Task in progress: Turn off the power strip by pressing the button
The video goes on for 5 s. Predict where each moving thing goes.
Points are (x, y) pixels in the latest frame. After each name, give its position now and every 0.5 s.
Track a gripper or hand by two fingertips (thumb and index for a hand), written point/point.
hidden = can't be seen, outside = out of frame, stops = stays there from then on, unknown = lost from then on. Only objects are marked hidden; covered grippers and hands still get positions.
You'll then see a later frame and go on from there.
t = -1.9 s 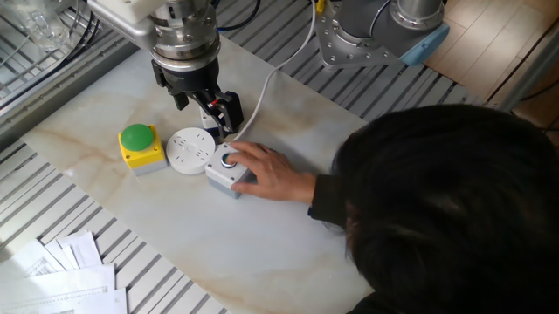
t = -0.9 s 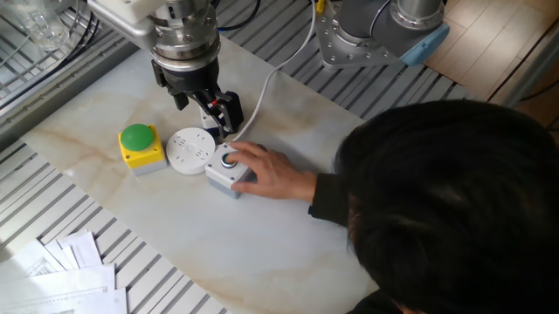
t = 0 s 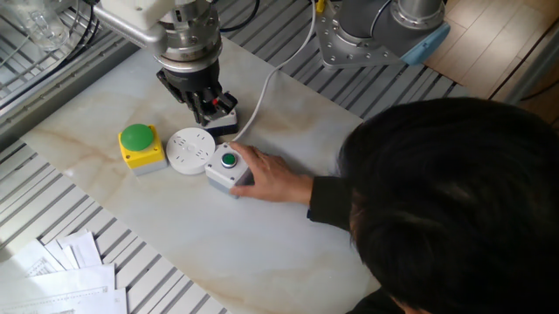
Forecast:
human hand: (231, 190)/(231, 144) (260, 230)/(256, 209) (292, 288)/(287, 281) (300, 307)/(295, 300) stops
gripper: (205, 118)/(205, 118) (196, 112)/(196, 112) (190, 121)/(190, 120) (188, 124)/(187, 124) (184, 106)/(184, 106) (181, 107)/(180, 107) (185, 134)/(185, 134) (174, 142)/(174, 142) (182, 146)/(181, 146) (184, 144)/(184, 144) (187, 143)/(187, 143)

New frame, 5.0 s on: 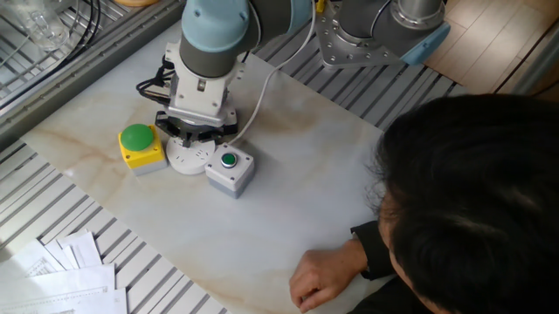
gripper: (187, 143)/(187, 143) (190, 146)/(190, 146) (205, 154)/(205, 154) (194, 147)/(193, 147) (189, 135)/(188, 135) (192, 140)/(191, 139) (192, 141)/(192, 141) (190, 144)/(190, 144) (188, 138)/(187, 138) (187, 134)/(186, 134) (187, 142)/(186, 142)

